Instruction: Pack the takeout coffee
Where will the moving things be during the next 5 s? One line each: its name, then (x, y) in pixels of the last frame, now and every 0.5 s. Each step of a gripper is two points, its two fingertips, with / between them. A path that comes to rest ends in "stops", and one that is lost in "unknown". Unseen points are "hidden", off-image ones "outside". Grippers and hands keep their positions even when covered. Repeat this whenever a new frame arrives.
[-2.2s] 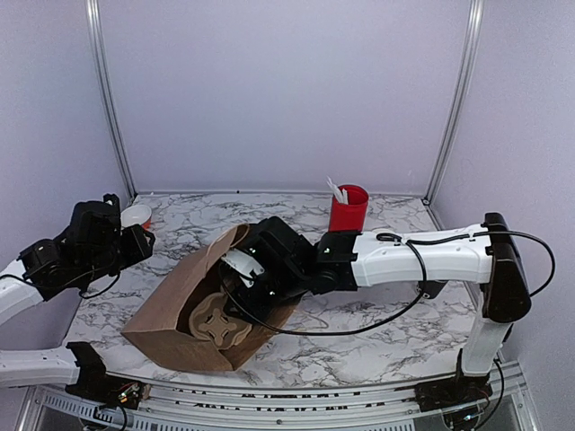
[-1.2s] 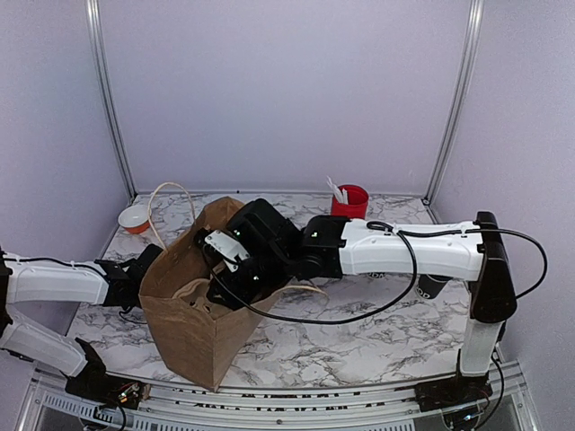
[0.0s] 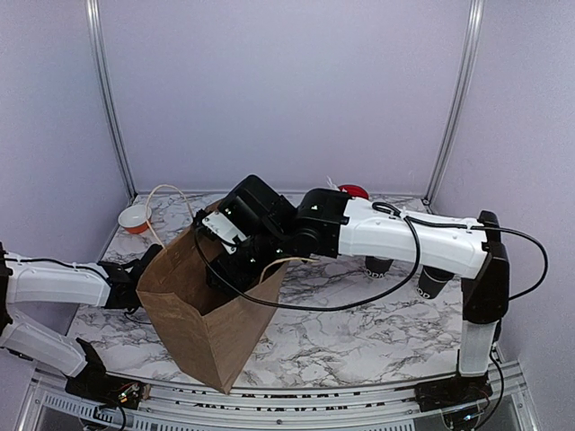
brown paper bag: (210, 297) (212, 296) (213, 296) (214, 295) (214, 295) (214, 295) (214, 295) (214, 295) (214, 295) (218, 263) (228, 232)
cardboard cup carrier: hidden hidden hidden hidden hidden hidden hidden hidden hidden (224, 276) (234, 254)
robot's left gripper: (203, 318)/(210, 316) (202, 299)/(210, 297) (198, 287)/(207, 285) (193, 272)/(203, 270) (176, 249)/(188, 246) (135, 190)/(151, 181) (157, 199)/(172, 193) (184, 232)/(200, 234) (192, 236)/(198, 238) (190, 217)/(190, 217) (197, 188)/(197, 188)
robot's right gripper: (210, 284)/(232, 264) (205, 267)/(231, 243) (210, 254)/(237, 228) (213, 219)/(246, 192) (222, 179)/(265, 158) (265, 156)/(309, 146) (332, 173)/(373, 170) (339, 192)/(379, 189) (343, 195)/(383, 192) (344, 200)/(384, 197) (344, 206)/(384, 202)

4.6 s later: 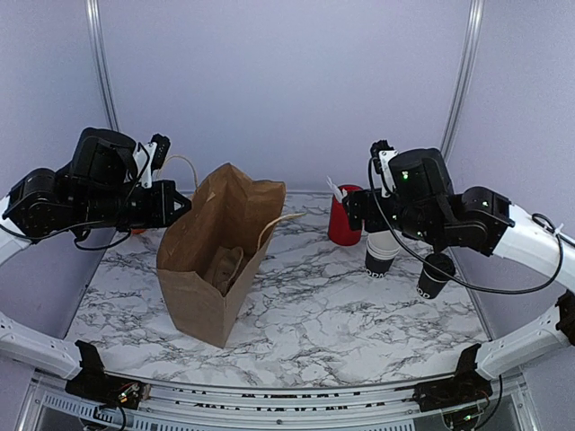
brown paper bag: (219, 251) (232, 225) (228, 238) (223, 252) stops
cardboard cup carrier: (224, 276) (238, 246) hidden hidden hidden hidden hidden hidden hidden hidden hidden
black lidded coffee cup: (435, 276) (435, 276) (435, 276) (435, 276) (435, 276) (435, 276) (435, 276) (435, 276) (435, 275) (434, 272) (436, 258)
robot's left gripper: (190, 206)/(190, 206) (198, 183)/(198, 183) (197, 201)/(197, 201) (180, 203)/(191, 194) (156, 201)/(181, 181) (135, 198)/(161, 176) (129, 199)/(156, 177) (136, 206)/(161, 186) stops
robot's right gripper: (344, 202)/(384, 198) (345, 207)/(384, 202) (343, 219)/(382, 214) (358, 222)/(396, 220) (378, 217)/(415, 218) (412, 230)/(447, 235) (430, 252)/(463, 258) (427, 261)/(457, 266) (428, 263)/(454, 268) (428, 261)/(451, 266) (431, 244)/(455, 249)

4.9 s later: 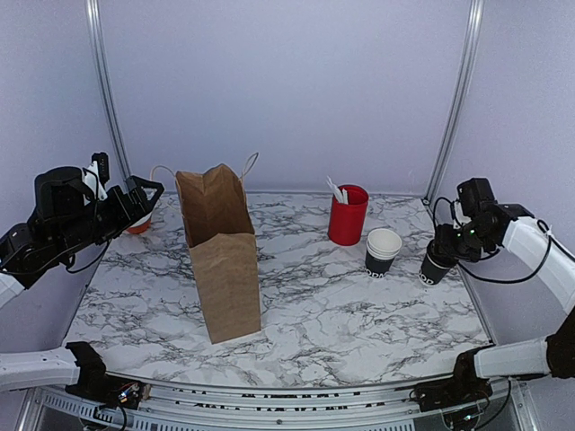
brown paper bag: (223, 252) (223, 252) (223, 252) (223, 252) (224, 252) (227, 253) (227, 259) (222, 266) (222, 271) stops
black lidded coffee cup: (438, 262) (427, 228) (379, 203) (331, 179) (300, 167) (265, 168) (232, 188) (215, 207) (216, 233) (217, 253) hidden
robot's left gripper: (136, 207)/(161, 187) (135, 207)/(160, 186) (135, 207)/(160, 186) (146, 207)/(164, 193) (171, 197)/(171, 196) (181, 198)/(181, 198) (180, 197)/(180, 197) (181, 200)/(182, 200) (177, 204)/(177, 204) (170, 214)/(170, 214) (174, 216)/(174, 216)
robot's right gripper: (432, 248)/(455, 253) (423, 214)/(447, 220) (380, 188)/(405, 192) (327, 161)/(356, 161) (307, 152)/(337, 151) (284, 150)/(313, 149) (230, 177)/(261, 171) (212, 193)/(243, 186) (207, 220)/(238, 211) (204, 244)/(232, 233) (210, 260)/(237, 249)

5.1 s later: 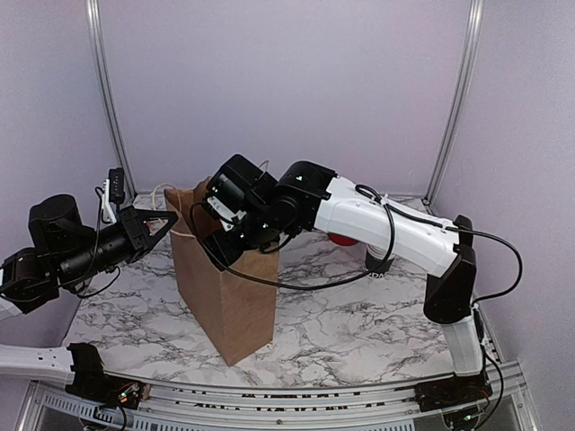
brown paper bag: (226, 271) (250, 272) (275, 273) (296, 273) (304, 273) (309, 275) (310, 269) (311, 263) (317, 265) (308, 276) (307, 276)
black lidded coffee cup: hidden hidden hidden hidden (296, 274) (308, 276) (304, 273) (308, 264) (310, 262) hidden hidden
robot's left gripper: (176, 216)/(176, 216) (191, 212)/(191, 212) (219, 216)/(219, 216) (246, 237)/(246, 237) (239, 235)/(239, 235) (275, 239)/(275, 239) (265, 255)/(265, 255) (245, 233)/(245, 233) (256, 233)/(256, 233) (280, 245)/(280, 245) (267, 241)/(267, 241)
robot's right gripper: (211, 264)/(239, 252) (237, 282)/(263, 267) (269, 281)/(295, 264) (279, 272)/(305, 258) (291, 267)/(318, 255) (294, 268)/(321, 257) (297, 263)/(324, 253) (300, 257)/(327, 248) (302, 252)/(330, 243) (290, 263)/(317, 253) (289, 278)/(315, 268)

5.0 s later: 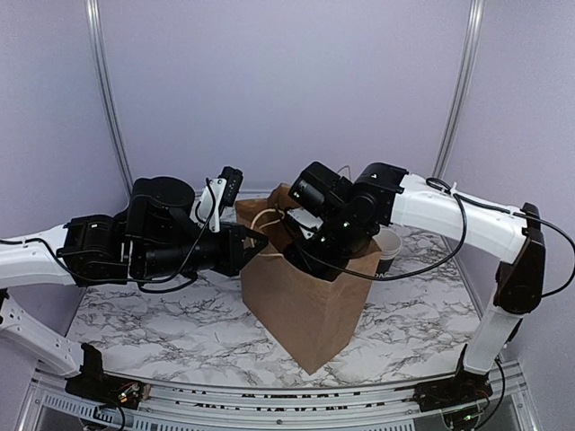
robot's left gripper: (267, 241)/(267, 241) (261, 238)/(261, 238) (250, 232)/(250, 232) (254, 232)/(254, 232) stops
robot's right gripper: (289, 278)/(315, 268) (289, 284)/(315, 273) (293, 289)/(319, 276) (298, 305)/(323, 292) (296, 305)/(320, 293) (296, 305)/(320, 292) (291, 282)/(317, 270) (297, 302)/(323, 288) (297, 308)/(322, 294) (296, 308)/(321, 294) (295, 304)/(322, 289)

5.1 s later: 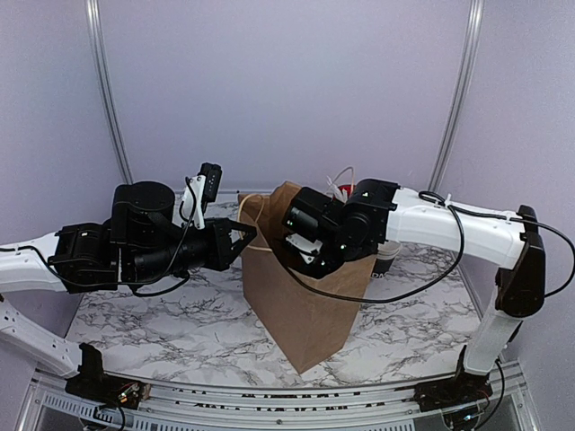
robot's left gripper: (255, 232)/(255, 232) (255, 232)/(255, 232) (253, 231)/(254, 231) (253, 230)/(253, 230) (250, 228)/(255, 228) (241, 222)/(258, 222) (229, 209)/(262, 204) (197, 183)/(228, 171) (177, 181)/(209, 163) (165, 194)/(199, 174) (161, 203)/(197, 183)
robot's right gripper: (295, 304)/(323, 288) (289, 297)/(322, 279) (285, 288)/(322, 269) (282, 273)/(322, 254) (279, 247)/(321, 230) (272, 212)/(315, 197) (291, 149)/(336, 143) (350, 148)/(391, 151) (389, 176)/(424, 184) (376, 195)/(406, 199) (362, 204)/(382, 203)

